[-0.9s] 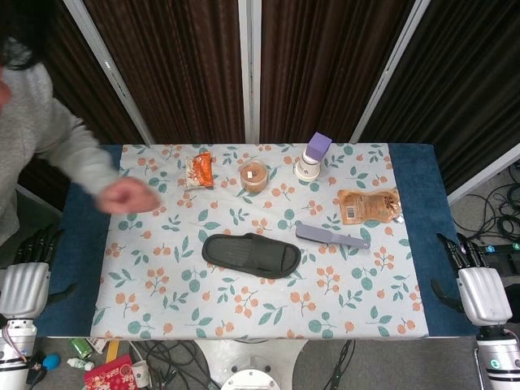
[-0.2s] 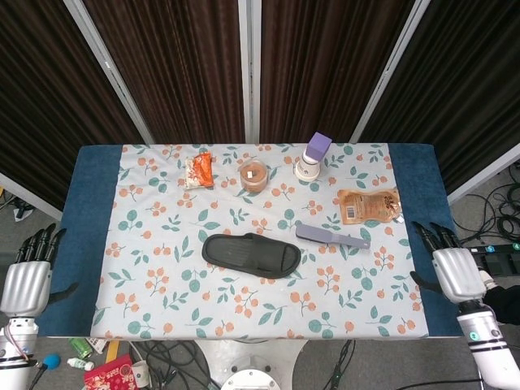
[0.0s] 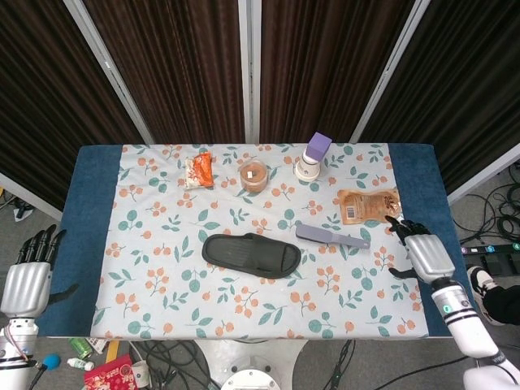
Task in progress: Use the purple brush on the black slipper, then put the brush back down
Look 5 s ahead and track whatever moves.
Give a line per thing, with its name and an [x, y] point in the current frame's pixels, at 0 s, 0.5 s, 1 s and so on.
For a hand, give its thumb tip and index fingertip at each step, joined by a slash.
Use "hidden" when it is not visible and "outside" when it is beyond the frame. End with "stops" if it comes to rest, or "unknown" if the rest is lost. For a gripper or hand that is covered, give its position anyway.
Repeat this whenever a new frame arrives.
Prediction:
purple brush: [331, 236] [331, 236] [331, 236] [330, 238] [327, 232] [327, 227] [330, 232] [324, 228] [303, 238] [292, 257] [293, 250]
left robot hand: [79, 284]/[65, 230] [80, 284]/[67, 229] [77, 284]/[64, 230] [76, 284]/[62, 231] [76, 284]/[60, 230] [115, 265]/[111, 210] [185, 262]/[207, 215] [211, 266]/[236, 225] [219, 265]/[241, 232] stops
right robot hand: [389, 269]/[386, 216] [350, 257]/[342, 227] [345, 258]/[342, 234] [338, 259]/[338, 236] [336, 244]/[335, 232] [340, 237]/[337, 224] [346, 242]/[341, 227] [339, 237]/[333, 223] [318, 246]/[312, 233] [307, 264]/[299, 249] [307, 257]/[299, 243]

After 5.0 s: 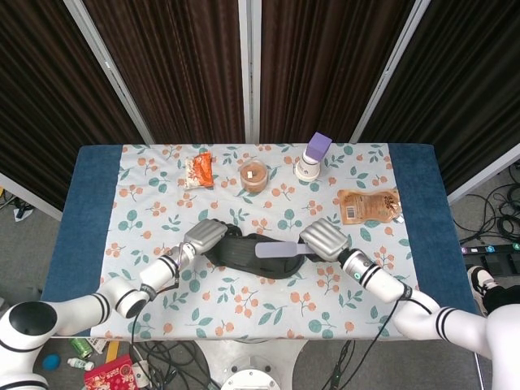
purple brush: [292, 249] [295, 262] [294, 244] [296, 262] [294, 264] [296, 270] [327, 238] [338, 238] [338, 241] stops
left robot hand: [221, 265]/[242, 234] [220, 264]/[242, 233] [221, 264]/[242, 233] [221, 264]/[242, 233] [221, 264]/[243, 233] [222, 263]/[243, 232] [221, 253]/[247, 214] [194, 235]/[205, 185] [168, 233]/[174, 180] [125, 240]/[120, 188] [75, 255]/[54, 206]
right robot hand: [307, 256]/[299, 242] [310, 267]/[301, 253] [309, 251]/[301, 237] [311, 267]/[302, 252] [309, 269]/[299, 254] [311, 274]/[302, 259] [341, 249]/[336, 232] [350, 248]/[346, 233] [359, 246]/[352, 213] [385, 251]/[378, 205] [423, 264]/[422, 218]

